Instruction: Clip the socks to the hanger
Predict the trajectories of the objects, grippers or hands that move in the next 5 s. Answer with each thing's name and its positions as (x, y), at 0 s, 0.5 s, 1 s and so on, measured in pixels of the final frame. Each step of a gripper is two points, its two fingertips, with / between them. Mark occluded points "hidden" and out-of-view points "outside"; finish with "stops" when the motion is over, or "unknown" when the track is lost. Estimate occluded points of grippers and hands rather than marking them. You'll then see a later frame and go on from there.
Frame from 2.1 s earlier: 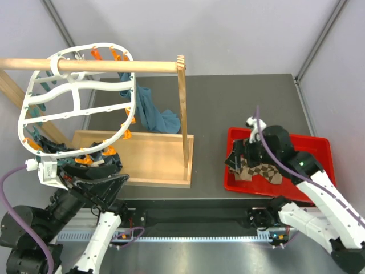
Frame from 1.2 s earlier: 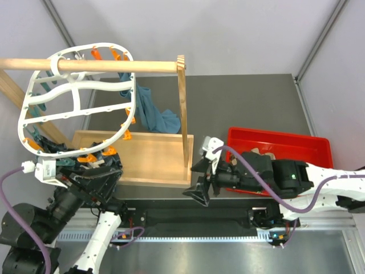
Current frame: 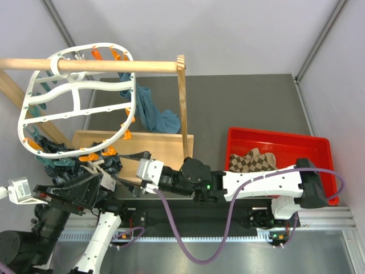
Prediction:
orange clothes peg: (109, 151) (109, 151) (109, 151) (108, 152) (107, 153) (110, 151) (114, 148) (119, 146) (121, 142) stops
robot's left gripper: (90, 173)/(100, 173) (95, 172)/(103, 172) (96, 171)/(104, 171) (97, 168)/(105, 168) (99, 165)/(106, 165) (95, 165)/(104, 167) (100, 157)/(108, 158) (110, 147)/(117, 146) (111, 145)/(118, 144) (117, 142)/(124, 142) (118, 140)/(120, 140)
robot's right gripper: (112, 174)/(118, 156) (111, 164)/(116, 149) (108, 159)/(112, 146) (108, 156)/(111, 148) (107, 157)/(109, 154) (107, 158)/(108, 155) (115, 161)/(116, 159) (120, 157)/(121, 155) (122, 153)/(123, 150) stops

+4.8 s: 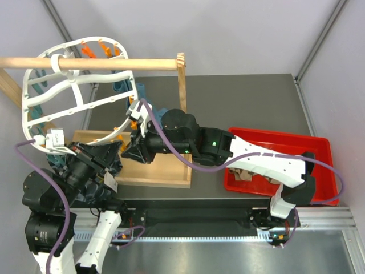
orange clothes peg: (121, 142) (122, 146) (121, 147) (120, 146) (119, 145) (119, 140) (124, 133) (126, 132) (125, 138) (128, 143) (125, 146)
robot's left gripper: (118, 141)/(121, 141) (118, 143)/(121, 142) (117, 144)/(119, 145) (116, 145)/(117, 145) (115, 145)/(117, 145) (106, 149)/(111, 147) (111, 147)/(115, 140) (114, 149)/(118, 146) (117, 145)/(124, 149) (114, 146)/(122, 153) (117, 141)/(119, 142)
robot's right gripper: (122, 154)/(123, 151) (127, 158)/(133, 146) (126, 162)/(130, 151) (120, 162)/(122, 155) (120, 158)/(121, 156) (122, 149)/(123, 147) (126, 138)/(127, 135) (129, 135)/(130, 132) (127, 147)/(128, 145) (133, 156)/(133, 154) (128, 160)/(128, 159)

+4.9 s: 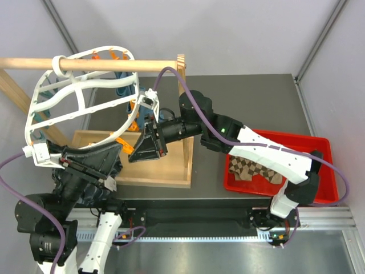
white round clip hanger: (82, 99) (80, 99) (76, 97) (74, 97) (73, 97) (72, 98) (72, 100) (73, 103) (73, 104) (72, 104) (71, 102)
orange clothes peg: (125, 146) (124, 147) (119, 146) (118, 146) (116, 146) (115, 146) (115, 145) (116, 141) stops
robot's left gripper: (116, 141)/(119, 144) (118, 137)/(118, 137) (113, 136)/(113, 136) (113, 137)/(113, 137) (113, 137)/(113, 137) (112, 139)/(114, 137) (109, 144)/(112, 142) (111, 152)/(114, 150) (112, 150)/(115, 149) (109, 144)/(112, 143) (108, 140)/(112, 138)
robot's right gripper: (128, 160)/(129, 158) (129, 160)/(130, 152) (126, 168)/(131, 153) (123, 152)/(128, 140) (118, 153)/(121, 144) (119, 148)/(119, 147) (117, 152)/(118, 150) (119, 148)/(120, 146) stops

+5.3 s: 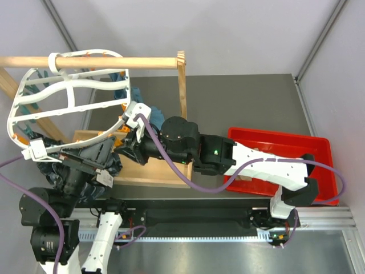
white round clip hanger: (70, 100) (71, 99) (72, 97) (72, 95) stops
orange clothes peg: (114, 141) (116, 143) (119, 146) (120, 147) stops
brown argyle sock: (254, 164) (254, 164) (254, 164) (254, 164) (254, 164) (254, 164) (255, 163) (258, 164) (262, 166) stops
robot's left gripper: (110, 138)/(113, 136) (112, 136)/(113, 135) (112, 138)/(114, 137) (115, 140)/(117, 139) stops
robot's right gripper: (115, 148)/(116, 146) (114, 154)/(122, 141) (176, 158)/(191, 143) (247, 148)/(262, 151) (265, 149)/(276, 157) (260, 157)/(266, 163) (267, 152)/(267, 152) (287, 149)/(287, 149) (283, 146)/(294, 156) (242, 158)/(246, 159) (240, 161)/(243, 161)

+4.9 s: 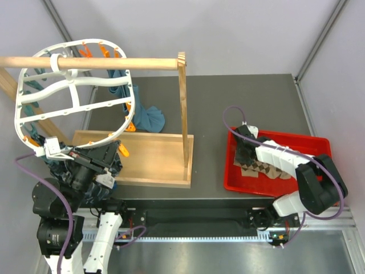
brown argyle sock: (258, 163) (258, 161) (259, 159) (257, 159) (257, 158) (257, 157) (257, 157) (258, 158) (236, 168) (207, 177) (154, 170)
brown argyle sock: (264, 167) (263, 165) (264, 162) (263, 163) (263, 163) (263, 162) (262, 161) (262, 161) (260, 158) (257, 154) (257, 154)
robot's right gripper: (239, 161)/(243, 162) (244, 158)/(244, 158) (247, 149)/(247, 149) (241, 147)/(246, 148) (239, 146)/(243, 146) (239, 146)/(241, 146) (244, 147)/(244, 147) (246, 141)/(246, 141) (224, 159)/(224, 159) (186, 166)/(186, 166) (149, 148)/(149, 148)

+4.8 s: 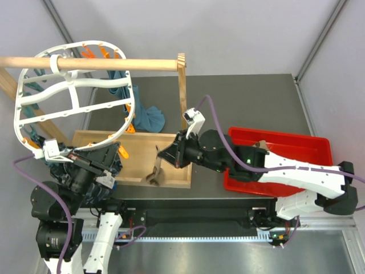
orange clothes peg: (122, 151) (121, 151) (121, 151) (121, 151) (121, 151) (121, 151) (115, 145) (112, 148) (114, 144) stops
brown argyle sock: (155, 171) (153, 168) (138, 164) (143, 166) (132, 163) (138, 164) (128, 165) (134, 174) (132, 159) (132, 168) (133, 163)
robot's left gripper: (116, 143)/(118, 143) (115, 144)/(117, 144) (116, 143)/(118, 143) (116, 143)/(118, 143) (116, 143)/(118, 143) (115, 143)/(118, 143) (113, 147)/(121, 146) (106, 159)/(115, 160) (105, 173)/(112, 176) (101, 161)/(107, 163) (114, 143)/(119, 144)
robot's right gripper: (159, 153)/(159, 153) (141, 148)/(141, 148) (132, 146)/(132, 146) (130, 148)/(130, 148) (125, 146)/(125, 146) (124, 147)/(124, 147) (121, 147)/(121, 147) (121, 153)/(129, 152) (144, 155)/(156, 145) (143, 139)/(150, 132) (136, 138)/(146, 118)

